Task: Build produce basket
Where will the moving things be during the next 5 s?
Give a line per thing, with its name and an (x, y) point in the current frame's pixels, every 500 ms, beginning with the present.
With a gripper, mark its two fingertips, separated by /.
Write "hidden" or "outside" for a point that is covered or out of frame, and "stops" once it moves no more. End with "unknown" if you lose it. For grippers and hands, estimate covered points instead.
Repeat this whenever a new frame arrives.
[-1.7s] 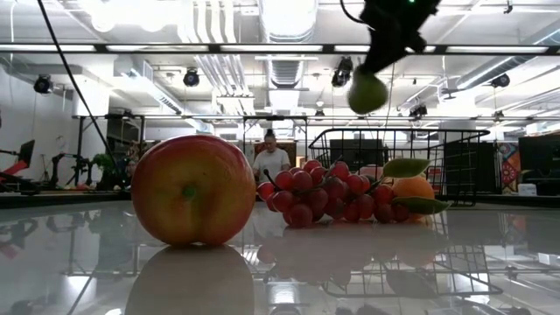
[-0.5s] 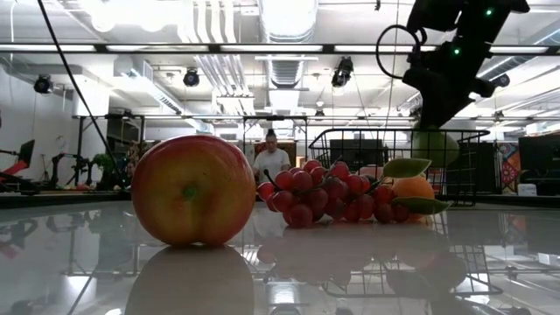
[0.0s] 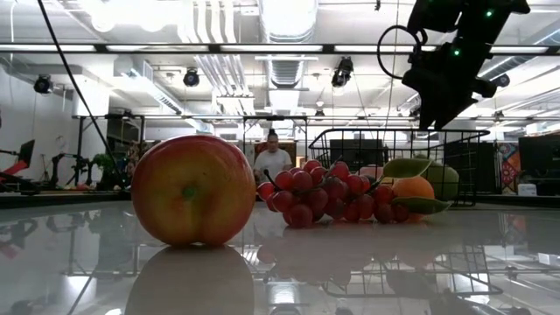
orange with leaves: (411, 197) (411, 197) (411, 197) (411, 197) (411, 197) (411, 197) (411, 197) (411, 197) (408, 197) (405, 182) (396, 117)
bunch of red grapes: (331, 194) (331, 194) (331, 194) (331, 194) (331, 194) (331, 194) (331, 194) (331, 194) (331, 194) (336, 194) (358, 194)
robot's left gripper: outside outside (260, 3)/(260, 1) (254, 43)/(255, 40) (258, 66)/(259, 64) (259, 64)/(261, 62) stops
robot's right gripper: (423, 131)/(436, 130) (407, 125)/(412, 125) (412, 150)/(412, 150) (405, 123)/(405, 123) (396, 70)/(396, 70) (422, 94)/(423, 98) (425, 141)/(436, 151) (406, 173)/(416, 177) (412, 200)/(419, 199) (413, 193)/(418, 193) (407, 113)/(411, 119)

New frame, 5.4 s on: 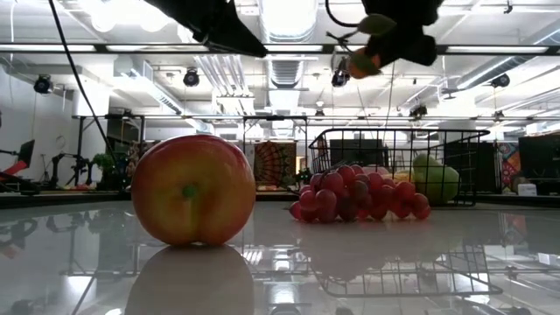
orange with leaves: (363, 62) (351, 104) (360, 140) hidden hidden hidden hidden hidden hidden hidden hidden
robot's left gripper: (262, 56)/(264, 54) (263, 35)/(265, 34) (263, 35)/(265, 34) (263, 36)/(265, 34) (260, 45)/(263, 43) (257, 65)/(259, 61) (271, 74)/(273, 69) (272, 69)/(274, 64) stops
robot's right gripper: (368, 62)/(372, 71) (349, 105)/(354, 108) (357, 157)/(363, 158) (353, 170)/(361, 170) (351, 151)/(361, 153) (352, 83)/(357, 89) (377, 51)/(368, 62) (364, 88)/(347, 94) (337, 147)/(324, 145) (330, 163)/(321, 161) (332, 169)/(328, 168)

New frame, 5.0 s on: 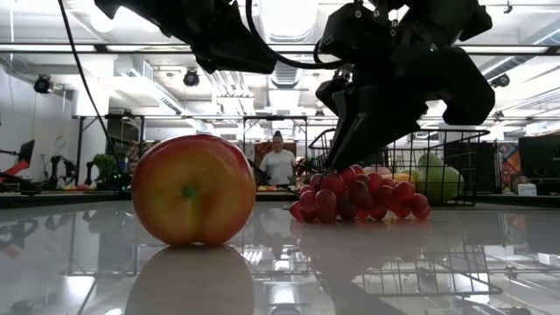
bunch of red grapes: (357, 195) (359, 195) (360, 195) (360, 195) (360, 195) (356, 177) (337, 80) (361, 89) (392, 121) (417, 149) (418, 157)
robot's left gripper: (272, 69)/(273, 64) (272, 69)/(273, 64) (271, 55)/(272, 50) (272, 53)/(273, 48) (271, 54)/(273, 49) (271, 54)/(272, 50) (267, 33)/(269, 28) (260, 10)/(262, 5) stops
robot's right gripper: (332, 169)/(328, 168) (330, 148)/(330, 148) (335, 56)/(335, 56) (349, 165)/(326, 160) (336, 181)/(327, 179) (331, 170)/(330, 170) (317, 43)/(317, 43) (344, 57)/(344, 57) (389, 119)/(389, 119) (403, 140)/(403, 140) (402, 142)/(405, 139)

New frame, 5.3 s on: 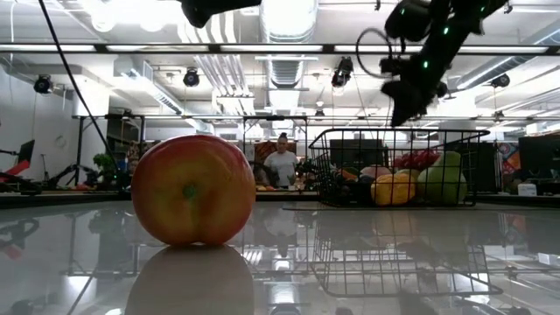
red and yellow apple: (193, 190) (193, 190) (193, 190) (193, 190) (197, 190) (218, 165) (248, 115) (279, 52) (292, 27) (289, 21) (287, 16)
robot's left gripper: outside (268, 26)/(266, 12) (225, 66)/(214, 47) (200, 137)/(161, 98) (205, 192)/(168, 182) (214, 195)/(192, 195) (264, 107)/(259, 101) (269, 83)/(270, 81) (295, 28)/(300, 4) (287, 40)/(290, 12) (286, 29)/(288, 0)
robot's right gripper: (393, 130)/(398, 128) (382, 73)/(383, 76) (385, 38)/(384, 40) (386, 47)/(384, 49) (385, 47)/(384, 49) (386, 49)/(384, 51) (369, 36)/(367, 37) (349, 5)/(345, 5) (329, 4)/(326, 1) (322, 13)/outside (293, 18)/(304, 3)

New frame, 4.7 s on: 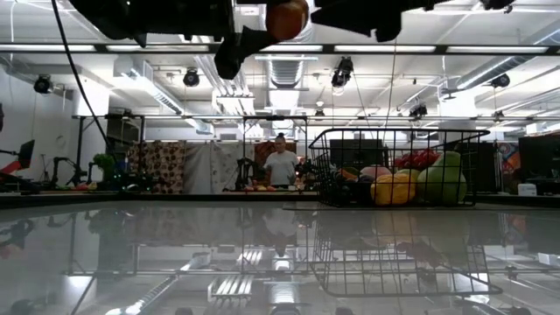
red and yellow apple: (287, 18) (287, 15) (286, 15) (293, 16) (317, 45) (344, 104) (359, 151) (357, 161) (359, 169) stops
robot's left gripper: (286, 33)/(288, 5) (286, 29)/(288, 1) (285, 30)/(287, 2) (283, 36)/(287, 2) (279, 40)/(285, 18) (278, 43)/(284, 23) stops
robot's right gripper: (311, 18)/(315, 5) (284, 22)/(295, 6) (283, 21)/(292, 9) (284, 21)/(293, 13) (311, 38)/(323, 40) (343, 104)/(352, 112) (357, 146)/(367, 152) (352, 155)/(362, 163) (351, 147)/(362, 157) (361, 148)/(363, 149) (359, 153)/(359, 153)

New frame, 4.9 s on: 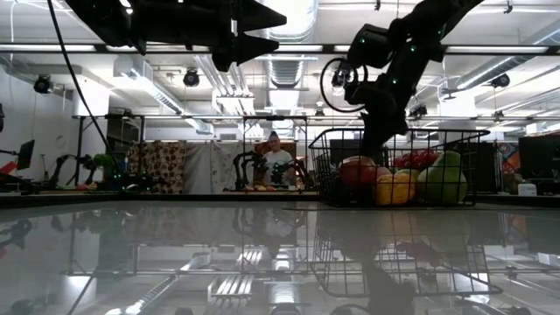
robot's left gripper: (277, 44)/(284, 23) (277, 44)/(284, 23) (279, 36)/(285, 16) (279, 22)/(286, 4) (277, 16)/(285, 2) (276, 17)/(284, 5) stops
robot's right gripper: (362, 159)/(362, 159) (372, 109)/(372, 109) (434, 57)/(434, 57) outside outside outside outside outside outside outside (424, 53)/(453, 80)

